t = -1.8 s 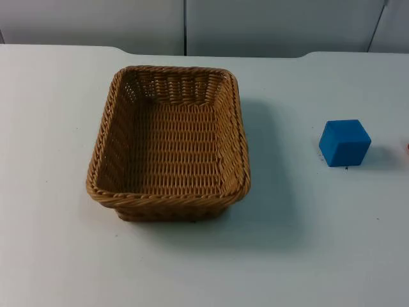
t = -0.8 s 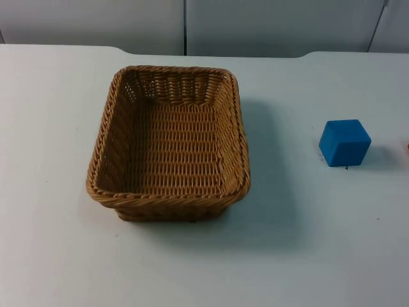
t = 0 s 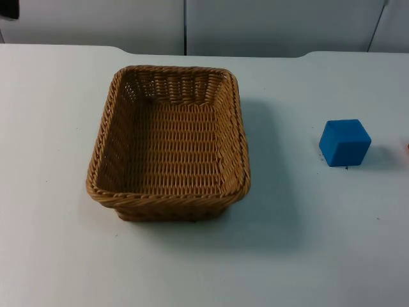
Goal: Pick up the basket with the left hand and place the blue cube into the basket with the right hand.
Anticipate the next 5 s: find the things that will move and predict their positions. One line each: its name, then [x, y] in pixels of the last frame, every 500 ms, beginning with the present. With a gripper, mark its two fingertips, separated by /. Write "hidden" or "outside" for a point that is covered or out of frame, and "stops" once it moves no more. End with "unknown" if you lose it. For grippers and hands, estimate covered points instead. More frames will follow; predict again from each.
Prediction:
brown wicker basket: [171, 143] [171, 143] [171, 143] [171, 143] [171, 143] [171, 142] [174, 142] [182, 85] [159, 49] [137, 57] [132, 63]
left gripper: outside outside [59, 27]/[127, 7] [79, 108]/[143, 91] [90, 138]/[149, 125] [98, 150]/[149, 143] [105, 145]/[135, 146] [103, 95]/[134, 97] [57, 49]/[101, 51] [19, 53]/[75, 55] [13, 58]/[72, 59]

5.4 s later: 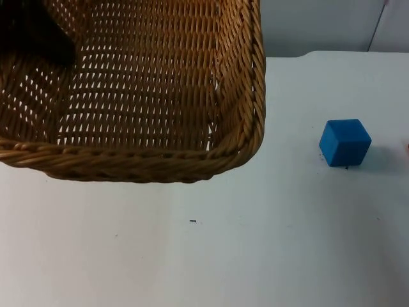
brown wicker basket: [131, 64] [131, 65] [130, 65] [134, 70] [139, 75] [139, 76] [139, 76] [140, 78] [143, 83] [145, 88] [143, 97]
blue cube: [344, 143] [344, 143] [344, 143] [344, 143] [344, 143] [343, 143] [346, 126] [334, 100] [263, 54] [192, 9] [162, 58]
left gripper: [13, 58]/[72, 59] [13, 58]/[72, 60] [13, 58]/[72, 60] [18, 63]/[75, 66] [24, 70]/[79, 74] [24, 70]/[79, 74] [25, 71]/[79, 75] [26, 72]/[80, 77] [32, 79]/[84, 83] [37, 85]/[87, 90] [37, 91]/[87, 96]
right gripper: outside outside [341, 113]/[408, 108] [322, 120]/[387, 117] [303, 126]/[364, 125] [305, 132]/[367, 131] [317, 114]/[367, 113] [314, 87]/[353, 86] [241, 47]/[281, 47] [167, 8]/[209, 8] [139, 55]/[178, 43]

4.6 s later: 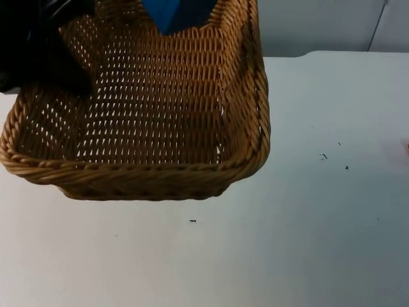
brown wicker basket: [146, 89] [142, 99] [144, 95] [156, 110] [169, 125] [181, 139] [186, 142] [190, 144] stops
blue cube: [178, 0] [158, 73] [155, 69] [165, 87] [174, 105] [183, 123] [188, 126] [192, 128] [192, 127] [193, 130] [197, 129]
left gripper: [38, 86]/[88, 91] [37, 92]/[87, 97] [38, 90]/[88, 95] [60, 108]/[104, 112] [82, 126]/[119, 129] [105, 143]/[135, 146] [113, 147]/[141, 149] [121, 151]/[147, 151] [123, 150]/[149, 151] [117, 149]/[158, 137] [119, 103]/[160, 85]
right gripper: [152, 0]/[195, 0] [135, 69]/[174, 54] [123, 51]/[184, 29] outside outside outside outside outside outside outside outside

